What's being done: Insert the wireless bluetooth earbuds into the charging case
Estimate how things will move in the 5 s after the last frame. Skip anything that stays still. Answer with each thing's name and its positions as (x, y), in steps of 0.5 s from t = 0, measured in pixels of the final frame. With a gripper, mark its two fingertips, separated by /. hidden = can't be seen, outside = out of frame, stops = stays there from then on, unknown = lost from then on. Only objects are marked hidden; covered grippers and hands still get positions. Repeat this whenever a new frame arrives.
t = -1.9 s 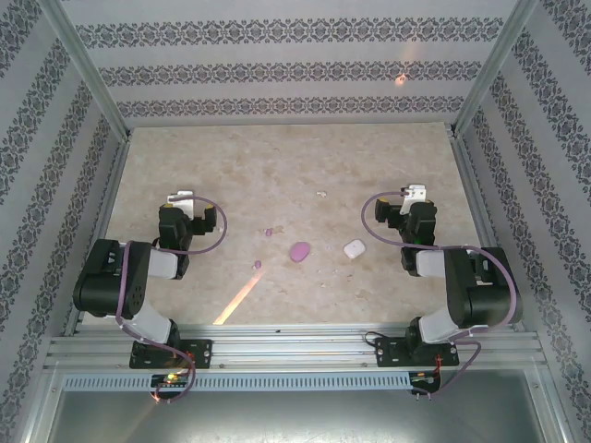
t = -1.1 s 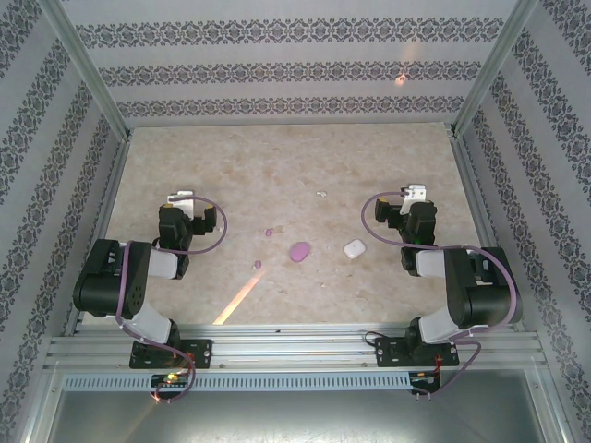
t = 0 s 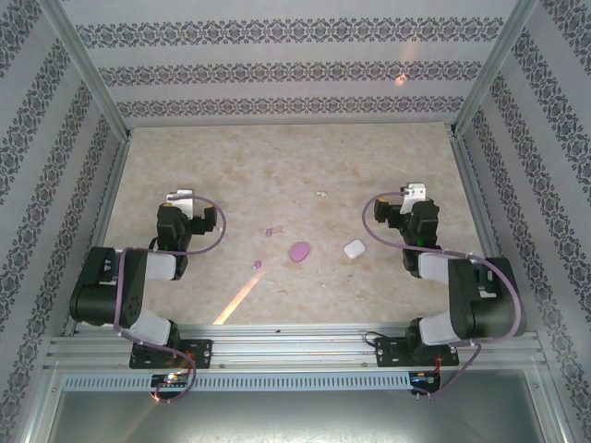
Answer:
purple charging case: (299, 251) (299, 251) (299, 251) (299, 251) (300, 251) (300, 250) (302, 247) (304, 242) (306, 238) (305, 226) (302, 211)
robot's left gripper: (176, 203)/(208, 205) (184, 187)/(216, 187) (262, 237)/(287, 253) (287, 245)/(310, 264) (292, 244)/(304, 255) (301, 249)/(308, 258) (309, 244)/(314, 255) (310, 245)/(315, 256) (304, 226)/(314, 247) (285, 201)/(295, 219) (297, 206)/(303, 222)
robot's right gripper: (383, 198)/(414, 198) (372, 186)/(402, 188) (325, 223)/(353, 223) (334, 239)/(361, 243) (341, 237)/(368, 244) (328, 236)/(349, 245) (318, 238)/(332, 249) (308, 246)/(316, 254) (306, 238)/(309, 243) (309, 210)/(311, 215) (306, 205)/(307, 211)

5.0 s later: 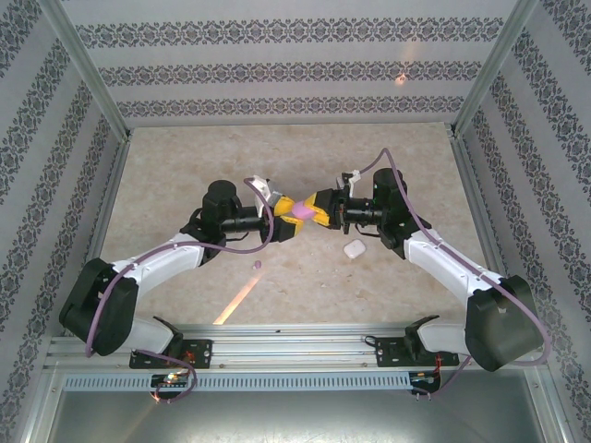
purple charging case: (302, 211) (300, 213) (298, 214) (296, 215) (294, 219) (291, 224) (288, 228) (292, 224) (292, 221) (286, 217) (264, 217)
robot's left gripper: (297, 207)/(303, 222) (302, 205)/(305, 215) (301, 205)/(304, 213) (293, 216)/(295, 224) (290, 228)/(291, 236) (290, 230)/(290, 239) (288, 230)/(289, 238) (288, 229)/(289, 237) (287, 224)/(289, 232) (286, 220)/(288, 228) (258, 221)/(262, 228)
robot's right gripper: (306, 205)/(307, 211) (306, 201)/(307, 208) (301, 201)/(304, 215) (326, 190)/(333, 195) (306, 226)/(316, 210) (296, 239)/(302, 221) (294, 231)/(298, 222) (300, 205)/(307, 199) (309, 207)/(323, 208) (300, 221)/(313, 226) (300, 221)/(313, 228)

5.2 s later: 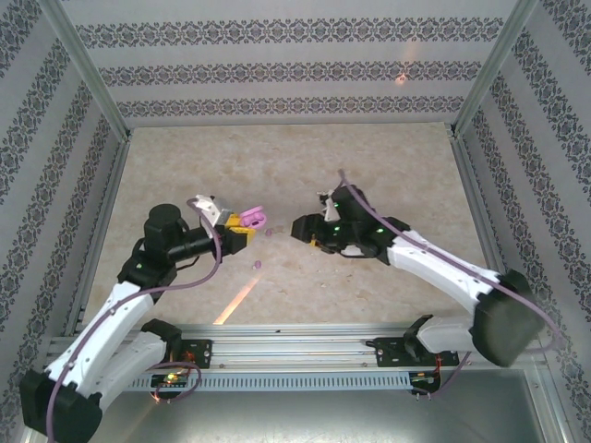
purple charging case: (253, 218) (240, 223) (230, 227) (230, 227) (231, 228) (231, 228) (241, 223) (253, 217) (281, 217) (301, 218) (306, 218)
purple earbud: (258, 265) hidden hidden hidden hidden hidden hidden hidden (328, 235) (318, 231) hidden
robot's left gripper: (248, 222)/(253, 229) (226, 229)/(233, 236) (224, 230)/(232, 238) (224, 231)/(232, 239) (225, 232)/(232, 239) (225, 232)/(232, 239) (229, 235)/(236, 243) (244, 221)/(250, 228) (276, 224)/(281, 232) (298, 217)/(303, 225) (303, 219)/(307, 228)
robot's right gripper: (291, 233)/(305, 240) (261, 264)/(269, 267) (257, 266)/(265, 267) (258, 266)/(265, 267) (253, 262)/(261, 263) (253, 264)/(260, 264) (264, 264)/(267, 264) (306, 243)/(309, 244) (329, 234)/(332, 235) (323, 230)/(325, 230) (312, 224)/(314, 224)

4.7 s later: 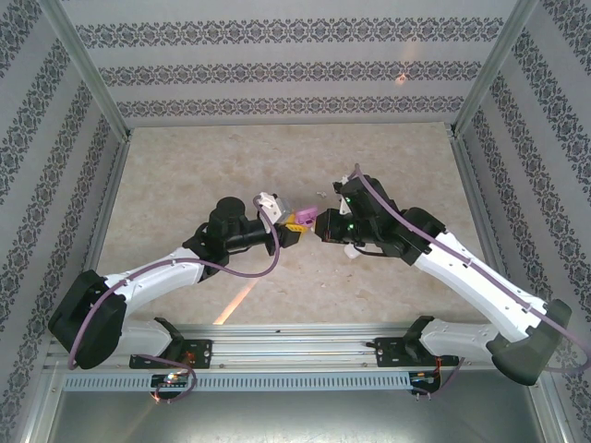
purple charging case: (307, 218) (306, 218) (305, 219) hidden hidden hidden (289, 214) (268, 214) (247, 216) (245, 222) (243, 226)
purple earbud: (312, 229) hidden hidden hidden hidden hidden (285, 219) (265, 219) (243, 221) (241, 226) (239, 231)
robot's left gripper: (301, 218)/(305, 227) (303, 220)/(307, 229) (302, 220)/(306, 229) (301, 221)/(306, 229) (301, 221)/(305, 229) (301, 221)/(305, 230) (294, 220)/(298, 229) (255, 213)/(262, 219) (239, 227)/(246, 232) (237, 231)/(244, 237) (237, 231)/(244, 237)
robot's right gripper: (317, 227)/(319, 227) (309, 223)/(310, 224) (304, 221)/(307, 221) (304, 222)/(307, 222) (302, 221)/(310, 221) (299, 222)/(310, 221) (309, 212)/(319, 213) (313, 213)/(322, 215) (266, 226)/(275, 226) (261, 230)/(272, 229) (265, 234)/(273, 233)

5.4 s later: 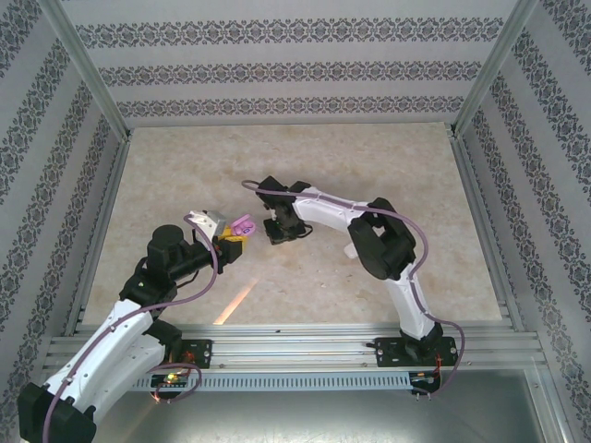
purple charging case: (243, 226) (247, 226) (247, 226) (248, 226) (248, 226) (248, 226) (248, 226) (249, 226) (251, 227) stops
purple earbud: (239, 231) (243, 231) (243, 231) (244, 231) (244, 231) (244, 231) (245, 230) (245, 230) (247, 231) stops
robot's left gripper: (238, 231)/(244, 237) (241, 231)/(248, 236) (242, 231)/(249, 237) (242, 231)/(249, 237) (242, 231)/(249, 237) (243, 231)/(249, 237) (243, 231)/(250, 237) (243, 231)/(250, 236) (245, 231)/(251, 237) (249, 232)/(255, 238) (250, 232)/(255, 238)
robot's right gripper: (278, 240)/(282, 239) (312, 263)/(319, 260) (303, 255)/(311, 253) (301, 272)/(307, 271) (309, 267)/(315, 267) (318, 256)/(325, 255) (314, 247)/(324, 247) (315, 251)/(323, 251) (316, 251)/(322, 251) (318, 255)/(323, 255) (314, 265)/(325, 264)

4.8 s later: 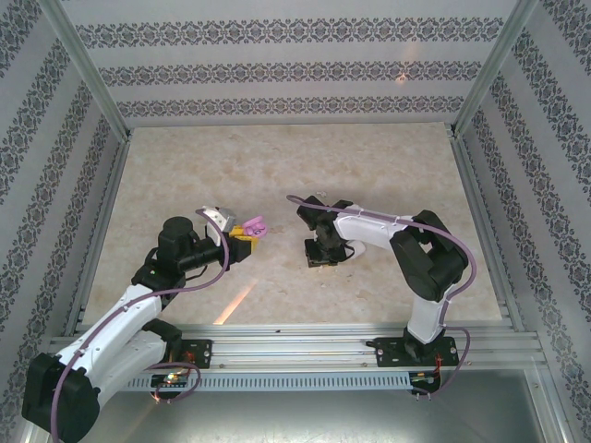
purple charging case: (255, 227) (255, 227) (255, 228) (256, 228) (258, 228) (267, 226) (275, 225) stops
purple earbud: (251, 232) (251, 232) (251, 232) (252, 232) (254, 232) (262, 230) (271, 229) stops
purple earbud: hidden (319, 266) (320, 264) (321, 265) (321, 264) hidden (290, 234) (285, 236) (280, 231) stops
robot's left gripper: (250, 232)/(255, 238) (250, 233)/(255, 238) (250, 233)/(256, 239) (250, 233)/(256, 239) (252, 235)/(258, 241) (262, 230)/(266, 236) (272, 230)/(275, 237) stops
robot's right gripper: (316, 265)/(323, 265) (318, 263)/(330, 262) (315, 260)/(325, 260) (315, 264)/(324, 264) (315, 261)/(320, 261) (305, 232)/(309, 233) (289, 231)/(293, 231) (288, 231)/(291, 231) (281, 228)/(284, 227) (285, 223)/(288, 222) (282, 223)/(285, 222)

